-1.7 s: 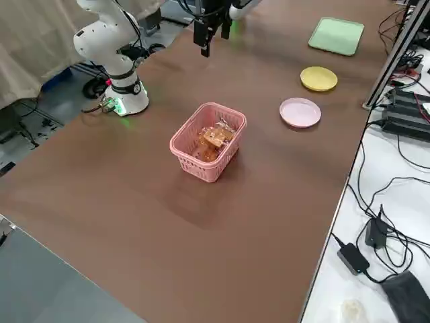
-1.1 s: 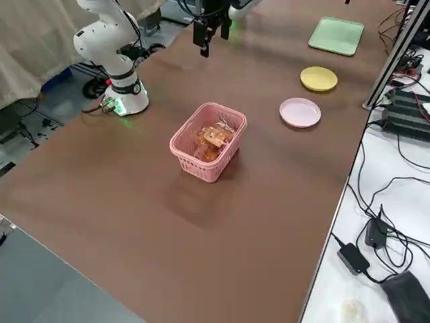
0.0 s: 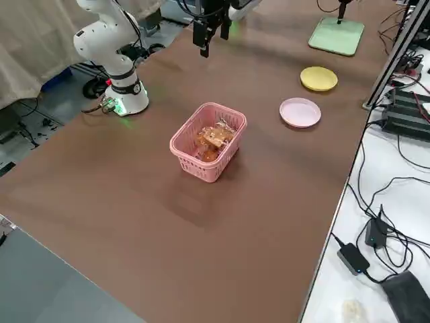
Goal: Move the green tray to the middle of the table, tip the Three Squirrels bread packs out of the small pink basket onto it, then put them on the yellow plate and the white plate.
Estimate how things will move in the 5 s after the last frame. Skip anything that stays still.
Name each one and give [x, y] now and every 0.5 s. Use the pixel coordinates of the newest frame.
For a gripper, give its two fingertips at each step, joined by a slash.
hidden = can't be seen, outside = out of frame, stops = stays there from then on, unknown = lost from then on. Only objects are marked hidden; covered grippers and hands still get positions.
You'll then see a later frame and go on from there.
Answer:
green tray: [336, 36] [336, 36] [326, 37] [309, 37] [293, 39] [282, 48] [272, 57] [263, 66] [254, 75] stops
robot's left gripper: [339, 23]/[340, 20] [340, 21]/[340, 20] [339, 21]/[339, 20] [319, 20]/[319, 20] [302, 24]/[302, 23] [297, 29]/[297, 29] [280, 42]/[281, 42] [268, 52]/[268, 52] [268, 55]/[270, 53] [308, 24]/[312, 18] outside
robot's right gripper: [206, 55]/[224, 39] [206, 55]/[224, 39] [205, 55]/[224, 39] [206, 55]/[224, 39] [206, 55]/[224, 39] [210, 55]/[227, 39] [212, 62]/[228, 46] [221, 83]/[234, 67] [223, 99]/[233, 84] [219, 109]/[228, 95] [219, 118]/[227, 105]

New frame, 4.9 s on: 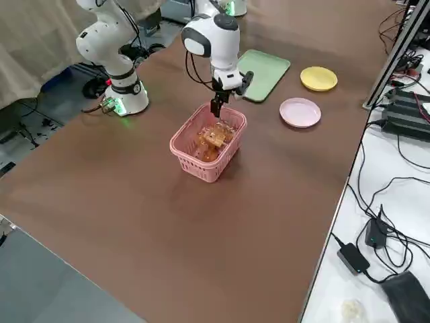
pink basket: [208, 141] [208, 141] [208, 141] [208, 141] [208, 141] [208, 141] [208, 142] [213, 134] [227, 112] [241, 85] [256, 56]
wrapped bread pack: [209, 154] [209, 154] [209, 154] [209, 154] [209, 154] [209, 154] [209, 155] [215, 148] [230, 130] [245, 103] [260, 74]
wrapped bread pack: [214, 137] [214, 137] [214, 137] [214, 137] [214, 137] [214, 137] [214, 138] [219, 130] [233, 109] [247, 82] [261, 55]
wrapped bread pack: [225, 131] [226, 131] [226, 131] [226, 131] [227, 131] [227, 131] [227, 132] [230, 122] [240, 96] [253, 68] [267, 39]
wrapped bread pack: [203, 139] [203, 139] [203, 139] [203, 139] [203, 139] [203, 139] [203, 140] [207, 132] [219, 109] [234, 81] [251, 52]
robot's right gripper: [218, 116]/[226, 102] [220, 120]/[227, 108] [220, 119]/[227, 107] [224, 112]/[230, 101] [224, 117]/[230, 106] [222, 119]/[227, 110] [223, 119]/[224, 116] [223, 119]/[224, 118] [235, 86]/[235, 85] [245, 51]/[246, 50] [262, 24]/[262, 23]

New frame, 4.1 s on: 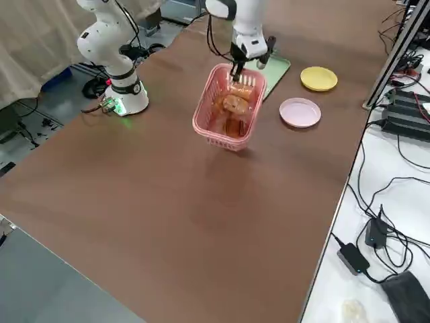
pink basket: [230, 108] [244, 79] [259, 50] [263, 47] [268, 44] [272, 41] [273, 39] [273, 37] stops
wrapped bread pack: [233, 127] [248, 97] [263, 68] [266, 63] [270, 58] [273, 53] stops
wrapped bread pack: [236, 104] [250, 77] [264, 49] [267, 45] [270, 42] [272, 40] [272, 41] [270, 41] [268, 42] [265, 48] [261, 56]
wrapped bread pack: [242, 91] [256, 62] [269, 34] [273, 32] [277, 31] [280, 28] [280, 28] [278, 29] [276, 31] hidden hidden
wrapped bread pack: [221, 104] [238, 75] [254, 46] [258, 43] [262, 41] [266, 39] hidden hidden hidden hidden hidden
robot's right gripper: [236, 80]/[237, 78] [249, 45]/[249, 43] [264, 22]/[264, 20] [270, 16]/[270, 15] [273, 17]/[274, 16] [274, 7]/[274, 5] [273, 8]/[273, 6] [272, 1]/outside [270, 8]/[270, 6] stops

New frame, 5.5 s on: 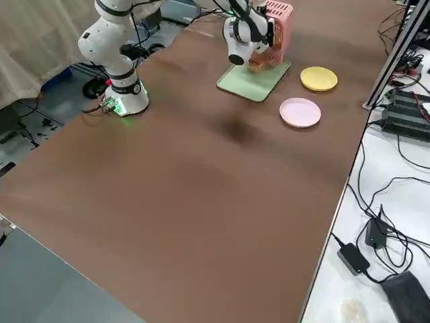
pink basket: [271, 34] [269, 35] [268, 36] [266, 37] [264, 38] [265, 38] [266, 37] [266, 35] [267, 31] [267, 27] [269, 24]
wrapped bread pack: [257, 63] [254, 70] [252, 77] [251, 83] [251, 84] stops
robot's right gripper: [267, 10]/[267, 8] [265, 15]/[265, 14] [261, 23]/[261, 22] [258, 27]/[258, 26] [254, 31]/[254, 30] [251, 35]/[251, 34] [254, 27]/[254, 26] [259, 21]/[259, 20] [260, 18]/[260, 17] [259, 11]/[259, 10] [262, 10]/[262, 10]

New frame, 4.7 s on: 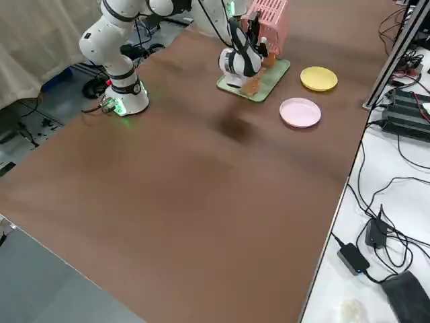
pink basket: [267, 25] [271, 23] [274, 21] [275, 24] [275, 35] [274, 47] [259, 67] [241, 89] [222, 111] [219, 117] [215, 122]
robot's left gripper: outside outside outside outside outside [314, 5]/outside [295, 18]/[299, 13] [273, 31]/[278, 26] [276, 41]/[280, 35] [274, 51]/[277, 45] [271, 55]/[274, 48]
robot's right gripper: [259, 11]/[259, 10] [264, 8]/[264, 7] [267, 6]/[267, 5] outside outside [277, 11]/[277, 9] [261, 49]/[262, 47] [239, 70]/[240, 68] [236, 84]/[237, 83] [227, 96]/[228, 95] [225, 99]/[226, 98]

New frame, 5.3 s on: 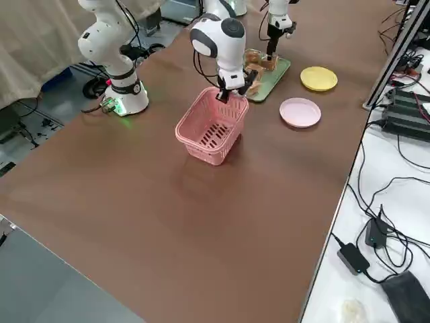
wrapped bread pack: [269, 63] [268, 63] [269, 63] [273, 63] [278, 62] stops
robot's left gripper: [269, 60]/[273, 52] [272, 61]/[275, 53] [270, 63]/[274, 55] [271, 66]/[274, 60] [281, 65]/[284, 59] [282, 65]/[285, 56] [278, 57]/[282, 47] [254, 54]/[258, 45] [244, 56]/[249, 46] [253, 59]/[256, 48] [255, 60]/[259, 49]
robot's right gripper: [225, 102]/[226, 101] [223, 105]/[228, 99] [234, 103]/[245, 88] [242, 75]/[257, 57] [217, 57]/[234, 41] [213, 57]/[231, 42] [217, 54]/[234, 40] stops

